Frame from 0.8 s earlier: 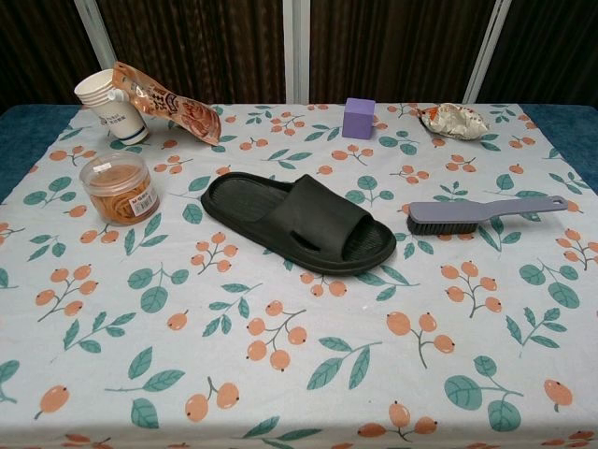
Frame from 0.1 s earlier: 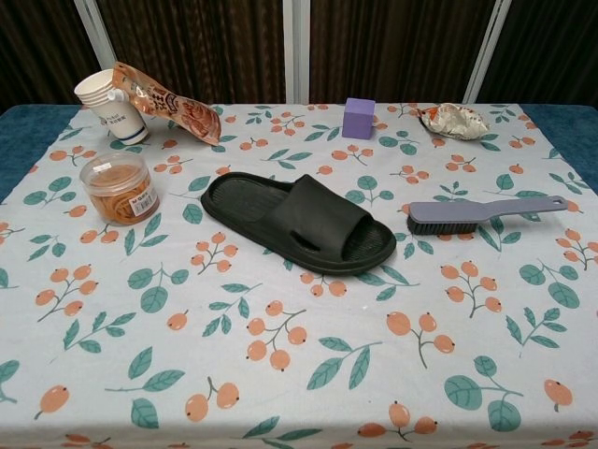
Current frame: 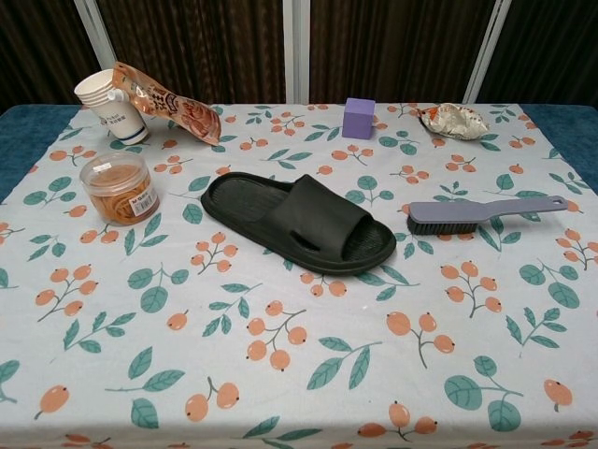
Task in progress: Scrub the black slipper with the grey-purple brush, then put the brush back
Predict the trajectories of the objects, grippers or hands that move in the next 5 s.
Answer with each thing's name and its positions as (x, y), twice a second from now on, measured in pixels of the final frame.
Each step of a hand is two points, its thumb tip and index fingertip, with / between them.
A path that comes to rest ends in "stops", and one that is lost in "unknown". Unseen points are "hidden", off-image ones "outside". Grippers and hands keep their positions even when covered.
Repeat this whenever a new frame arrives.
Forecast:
grey-purple brush: (479, 213) (479, 213) (480, 213) (481, 211) (485, 202) (481, 185) (490, 106) (486, 83) (475, 102) (444, 136) (397, 172)
left robot hand: outside outside outside outside outside outside (79, 157)/(150, 40) (155, 188)/(230, 104) (208, 220)/(279, 162) (210, 223)/(272, 177) (212, 217)/(270, 182)
right robot hand: outside outside (527, 240)/(503, 203) (513, 243)/(497, 205) (500, 230)/(491, 195) (488, 202)/(490, 181) (501, 134)/(499, 114) (496, 108)/(499, 91) (483, 120)/(491, 106) (455, 150)/(460, 134) (412, 182)/(413, 163)

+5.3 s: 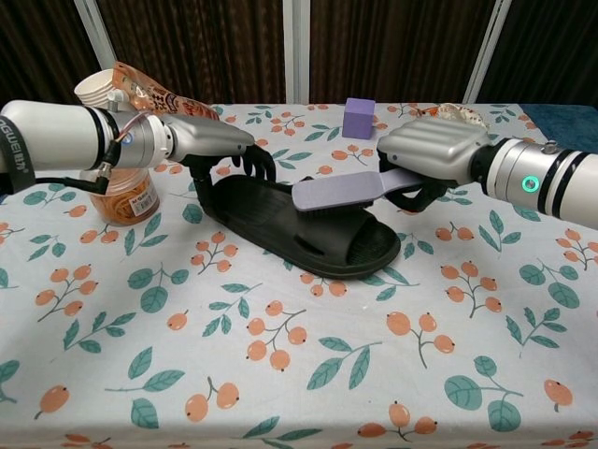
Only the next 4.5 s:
grey-purple brush: (369, 188) (375, 205) (370, 194) (369, 200) (372, 209) (440, 178) (467, 171) (453, 210) stops
left robot hand: (214, 215)/(273, 181) (209, 214)/(269, 178) (207, 212)/(268, 178) (206, 211)/(267, 178) (205, 210)/(266, 177) (217, 189)/(277, 138) (183, 151)/(235, 73) (109, 109)/(151, 6) outside outside
right robot hand: (386, 195)/(384, 174) (395, 211)/(388, 188) (391, 198)/(385, 176) (390, 204)/(384, 181) (392, 215)/(386, 192) (457, 192)/(455, 168) (490, 192)/(471, 148) (491, 234)/(437, 158) outside outside

